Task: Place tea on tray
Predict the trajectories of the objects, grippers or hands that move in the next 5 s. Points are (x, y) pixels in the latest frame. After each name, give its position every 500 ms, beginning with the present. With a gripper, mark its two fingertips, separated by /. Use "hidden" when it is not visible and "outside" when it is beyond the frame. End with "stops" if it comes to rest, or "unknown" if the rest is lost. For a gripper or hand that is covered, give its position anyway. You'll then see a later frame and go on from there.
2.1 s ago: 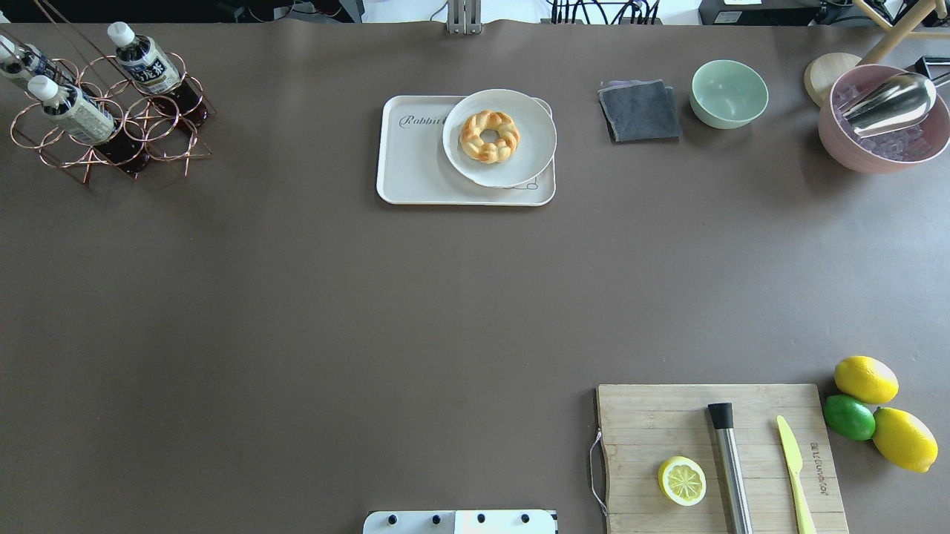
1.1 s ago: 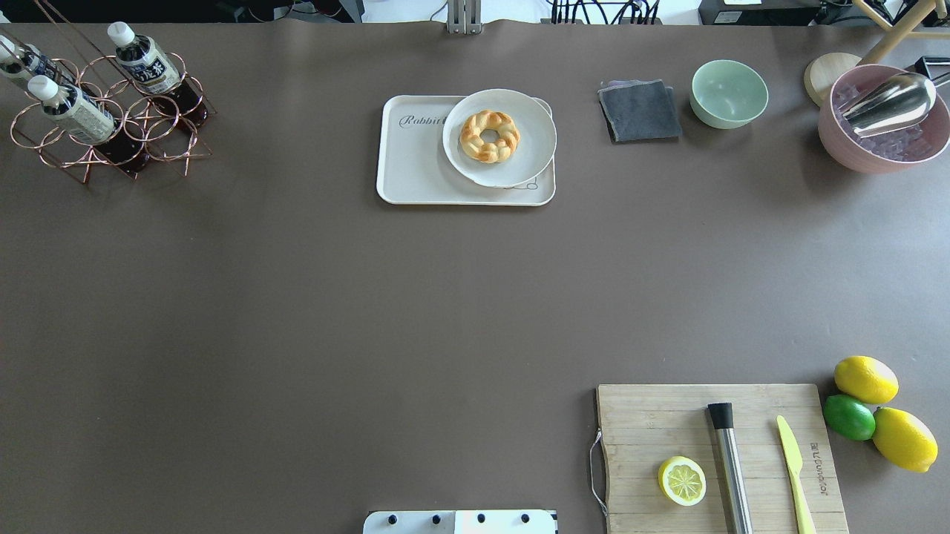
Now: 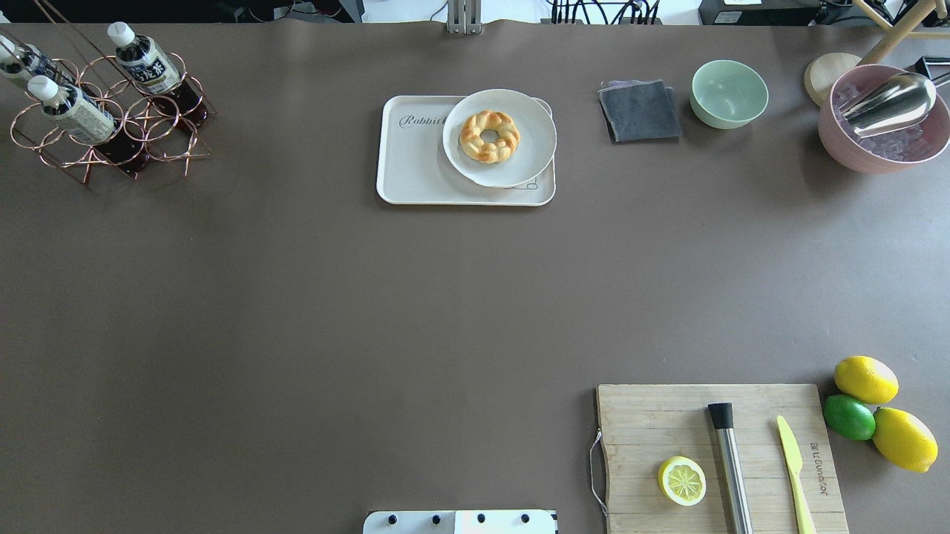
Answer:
robot's left gripper: outside outside outside outside outside outside/(4, 90) outside/(50, 96) outside/(56, 103) (4, 79)/(62, 86) stops

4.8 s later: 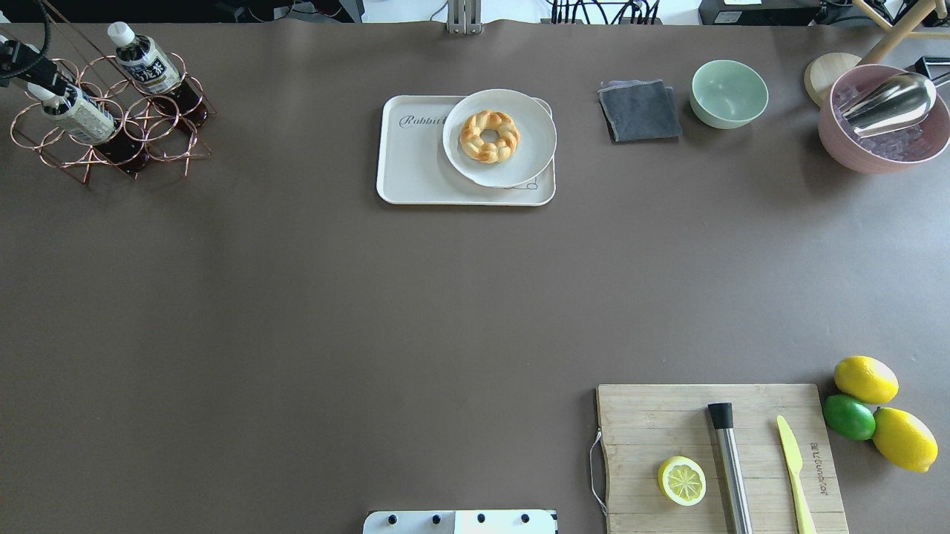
dark tea bottle with white cap: (95, 128) (95, 128) (95, 128) (95, 128) (91, 122) (75, 102) (58, 85) (44, 69) (83, 73) (218, 125) (337, 179)
robot's left gripper: (9, 80)/(61, 89) (10, 83)/(60, 92) (12, 82)/(63, 91) (19, 85)/(65, 95) (35, 88)/(61, 93) (32, 73)/(53, 77) outside/(8, 45) outside outside/(12, 14) (160, 80)/(187, 77) (306, 130)/(334, 127)

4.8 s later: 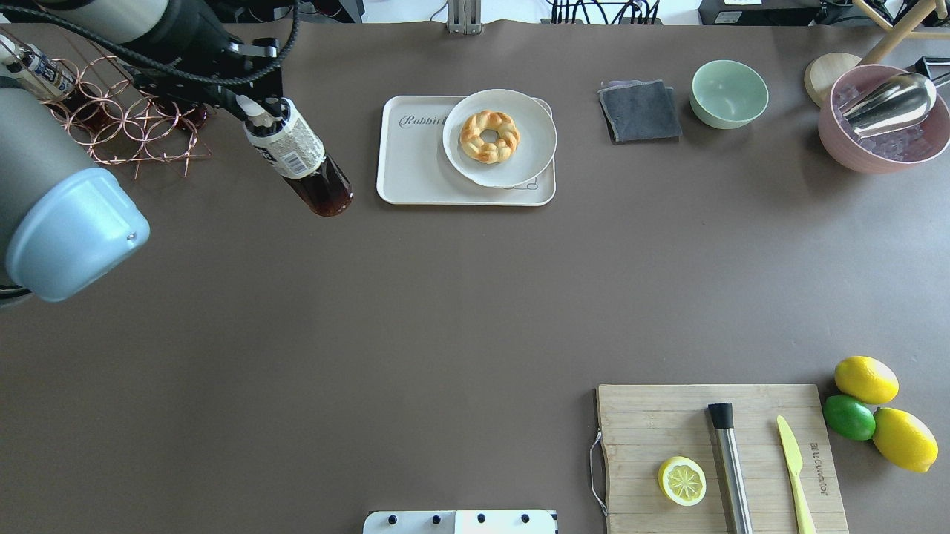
dark tea bottle with white cap: (298, 156) (396, 213) (461, 266) (473, 295) hidden hidden hidden hidden (472, 311) stops
robot's left gripper: (251, 113)/(279, 110) (387, 172)/(415, 169) (443, 249)/(471, 247) (457, 289)/(484, 288) (459, 295)/(485, 295) (457, 296)/(482, 296) (452, 296)/(484, 296) (437, 294)/(510, 294) (408, 242)/(484, 240) (316, 146)/(389, 153) (170, 85)/(240, 96)

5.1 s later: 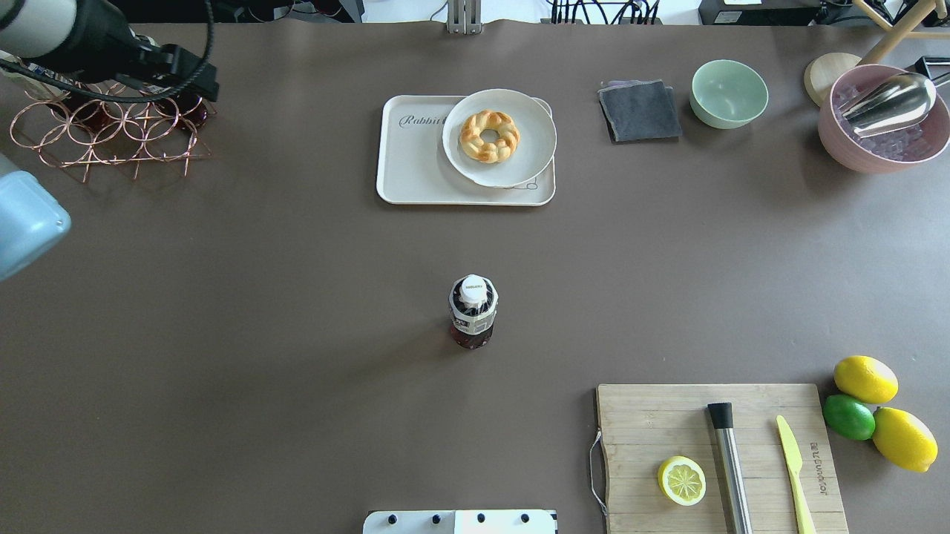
dark tea bottle with white cap: (472, 311) (472, 311) (472, 311) (472, 311) (472, 311) (472, 311) (472, 311) (472, 311) (472, 291) (472, 264) (466, 224)
robot's left gripper: (143, 81)/(213, 93) outside/(9, 95) outside outside outside stops
robot's right gripper: outside outside (831, 167)/(893, 166) (649, 219)/(715, 219) (517, 256)/(590, 264) (459, 286)/(533, 293) (439, 288)/(510, 293) (446, 291)/(502, 294) (457, 292)/(496, 294) (462, 277)/(488, 279) (456, 198)/(483, 200)

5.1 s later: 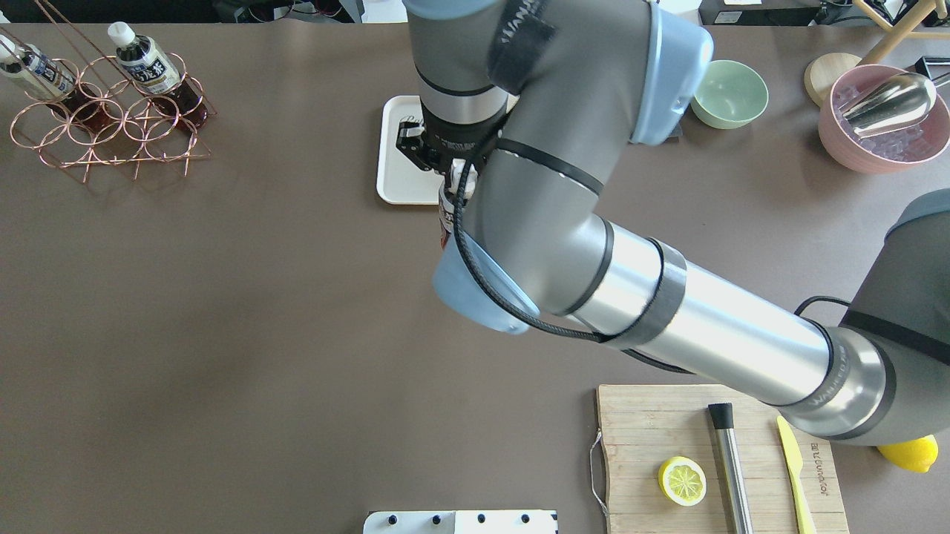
dark tea bottle with white cap: (460, 206) (418, 137) (408, 110) (405, 115) (403, 125) stops
robot's right gripper: (451, 183)/(478, 186) (402, 90)/(427, 93) (394, 64)/(417, 67) (393, 82)/(415, 85) (388, 94)/(410, 96) (388, 94)/(411, 97) (365, 84)/(423, 91) (378, 84)/(446, 94) (567, 103)/(643, 103) (772, 132)/(847, 121) (876, 151)/(941, 143)

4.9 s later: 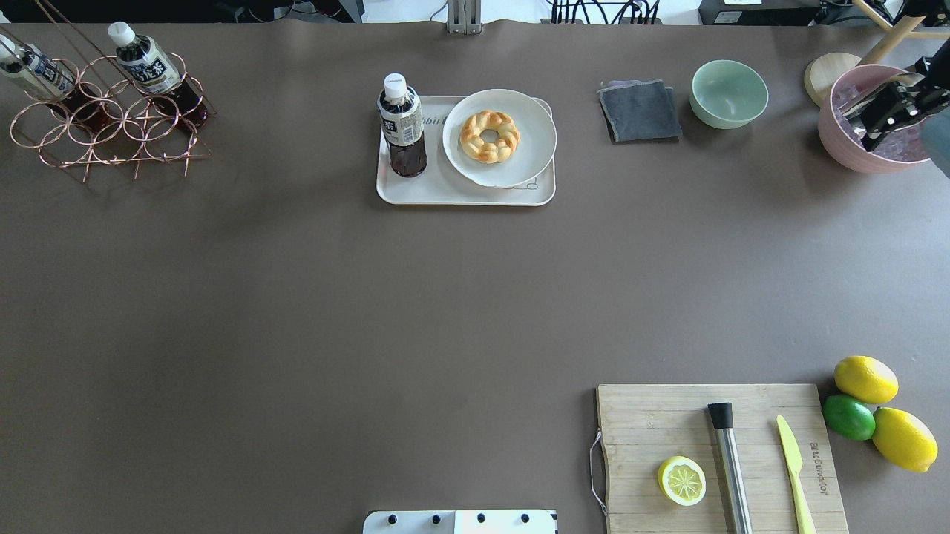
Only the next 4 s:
robot's right gripper: (862, 148)/(928, 139) outside outside outside outside outside outside stops

